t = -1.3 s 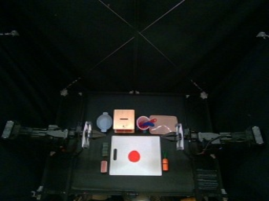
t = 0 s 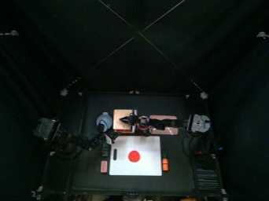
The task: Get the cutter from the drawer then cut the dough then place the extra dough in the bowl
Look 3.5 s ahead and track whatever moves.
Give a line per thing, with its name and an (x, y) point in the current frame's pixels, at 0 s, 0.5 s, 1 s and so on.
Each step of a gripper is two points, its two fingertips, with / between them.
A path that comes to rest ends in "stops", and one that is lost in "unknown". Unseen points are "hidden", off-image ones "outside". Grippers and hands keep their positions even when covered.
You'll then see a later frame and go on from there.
wooden drawer with red front: (124, 123) (124, 123) (124, 123) (124, 123) (124, 123) (124, 124) (124, 128) (124, 132)
left gripper: (120, 134)/(119, 133) (122, 135)/(121, 134) (126, 136)/(120, 135) (126, 135)/(121, 134) (127, 134)/(122, 132) (127, 135)/(123, 134) (126, 138)/(124, 137) (126, 143)/(124, 142)

